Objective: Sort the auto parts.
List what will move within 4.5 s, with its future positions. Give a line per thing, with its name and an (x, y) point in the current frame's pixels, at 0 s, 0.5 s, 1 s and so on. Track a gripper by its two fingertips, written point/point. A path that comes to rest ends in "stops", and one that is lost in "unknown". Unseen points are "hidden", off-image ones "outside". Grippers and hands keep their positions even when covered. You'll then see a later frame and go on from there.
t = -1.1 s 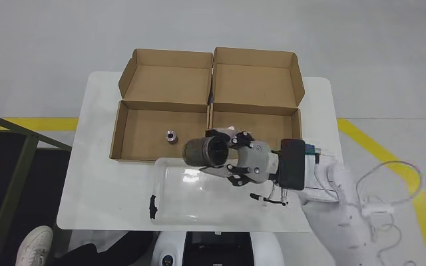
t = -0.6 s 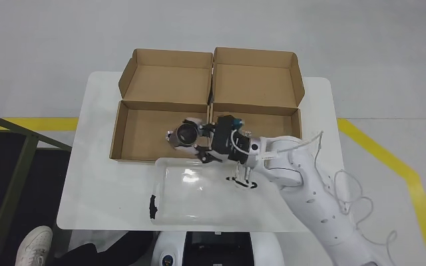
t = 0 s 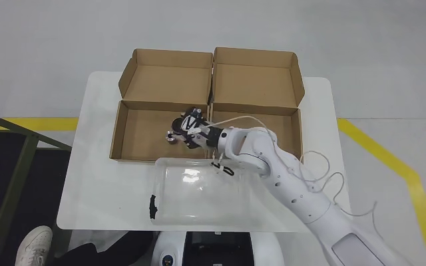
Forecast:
dark metal cylindrical sleeve: (181, 128) (188, 132) (191, 134) hidden hidden hidden (191, 134) stops
robot's right gripper: (173, 135)/(182, 119) (180, 131)/(189, 117) (180, 134)/(189, 121) (177, 139)/(190, 119) (163, 152)/(181, 114) (161, 160)/(180, 114) (188, 160)/(211, 113) (238, 152)/(270, 114) (282, 155)/(321, 127) (303, 162)/(345, 137)

